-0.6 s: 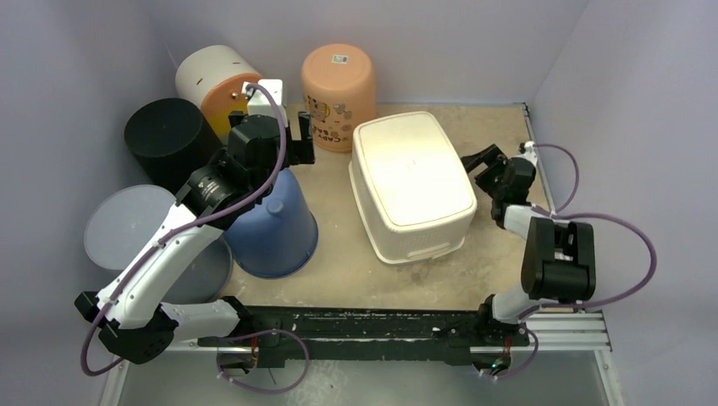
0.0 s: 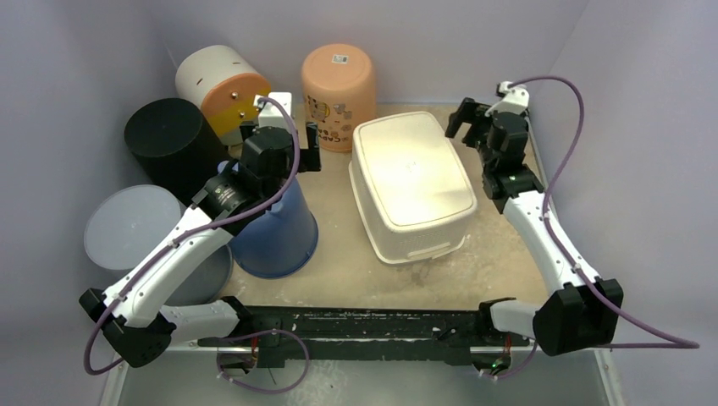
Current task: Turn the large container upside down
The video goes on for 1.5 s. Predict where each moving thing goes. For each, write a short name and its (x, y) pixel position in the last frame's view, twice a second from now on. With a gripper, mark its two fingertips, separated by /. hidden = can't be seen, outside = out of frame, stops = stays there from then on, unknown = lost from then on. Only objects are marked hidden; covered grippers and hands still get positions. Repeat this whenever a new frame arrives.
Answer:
robot's left gripper: (274, 142)/(314, 144) (285, 150)/(324, 154) stops
robot's right gripper: (452, 116)/(486, 123) (388, 138)/(422, 128) (382, 150)/(416, 138) (382, 150)/(416, 138)

